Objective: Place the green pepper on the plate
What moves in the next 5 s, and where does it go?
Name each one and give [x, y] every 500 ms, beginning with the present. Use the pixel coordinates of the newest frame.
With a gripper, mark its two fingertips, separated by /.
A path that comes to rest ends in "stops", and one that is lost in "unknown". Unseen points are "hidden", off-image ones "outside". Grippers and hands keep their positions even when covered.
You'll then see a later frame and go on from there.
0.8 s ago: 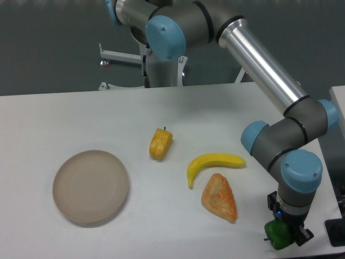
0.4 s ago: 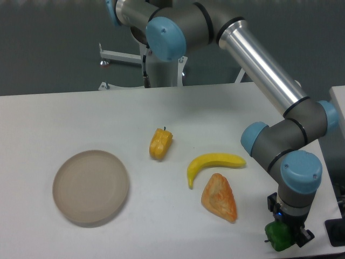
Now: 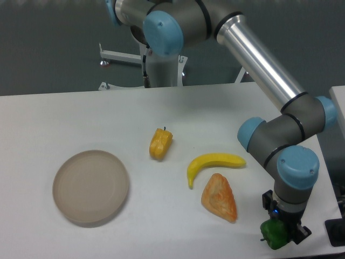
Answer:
green bell pepper: [275, 234] [243, 219] [180, 203] [127, 189] [107, 182] [95, 179] stops
gripper: [286, 236]/[280, 229] [254, 220]/[247, 213] [194, 196]/[187, 191] [130, 187]/[122, 183] [102, 176]/[95, 173] [103, 175]/[95, 172] [101, 177]/[93, 173] [101, 177]/[93, 174] [101, 177]/[93, 174] [104, 177]/[91, 172] [110, 178]/[84, 167]

